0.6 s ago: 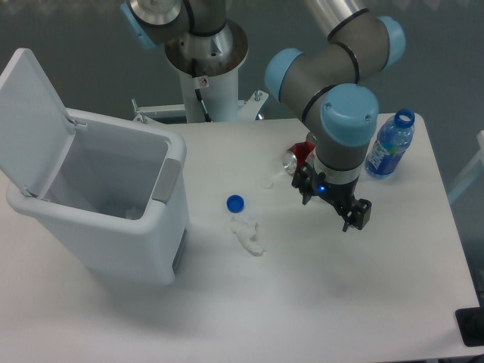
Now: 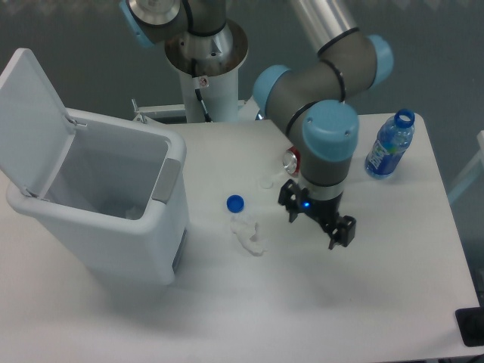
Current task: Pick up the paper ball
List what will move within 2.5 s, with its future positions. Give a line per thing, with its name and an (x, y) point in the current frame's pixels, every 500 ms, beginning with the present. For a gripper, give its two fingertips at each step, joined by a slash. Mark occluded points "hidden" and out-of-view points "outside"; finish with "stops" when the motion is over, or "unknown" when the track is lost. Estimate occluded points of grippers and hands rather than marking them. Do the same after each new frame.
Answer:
gripper: (335, 243)/(299, 218) (283, 256)/(251, 230) (265, 255)/(239, 226) (261, 253)/(237, 224) (254, 246)/(247, 237) (262, 250)/(259, 247)

